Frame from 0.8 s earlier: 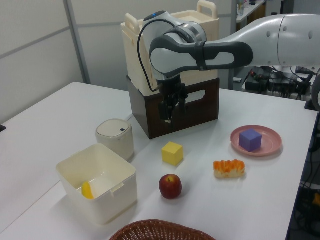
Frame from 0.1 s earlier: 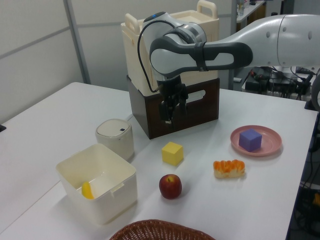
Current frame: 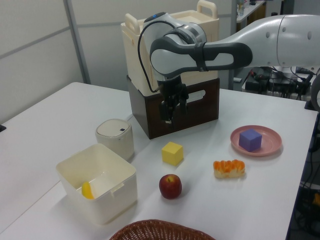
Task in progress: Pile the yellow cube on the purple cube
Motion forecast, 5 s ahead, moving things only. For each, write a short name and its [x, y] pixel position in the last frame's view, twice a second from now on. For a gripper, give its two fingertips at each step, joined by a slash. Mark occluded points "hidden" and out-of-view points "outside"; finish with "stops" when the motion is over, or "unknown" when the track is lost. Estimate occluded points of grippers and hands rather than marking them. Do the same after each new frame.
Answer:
yellow cube: [173, 154] [173, 154] [173, 154] [173, 154] [172, 150] [174, 135] [191, 108] [221, 107] [242, 115] [252, 121] [252, 127]
gripper: [184, 114]/[173, 127] [182, 120]/[168, 133] [178, 133]/[165, 146] [179, 143]/[166, 155] [180, 148]/[170, 158] [179, 130]/[171, 137] [197, 102]/[189, 109] [227, 99]/[222, 106] [249, 110]/[246, 116] [256, 117]/[255, 123] [255, 118]/[255, 126]

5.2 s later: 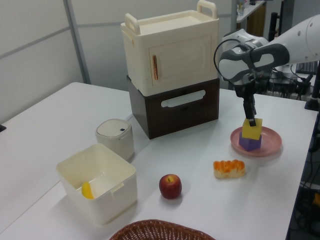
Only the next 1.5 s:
gripper: [254, 115]/[254, 126] [247, 103]/[247, 113] [219, 102]/[212, 116] [194, 104]/[185, 119]

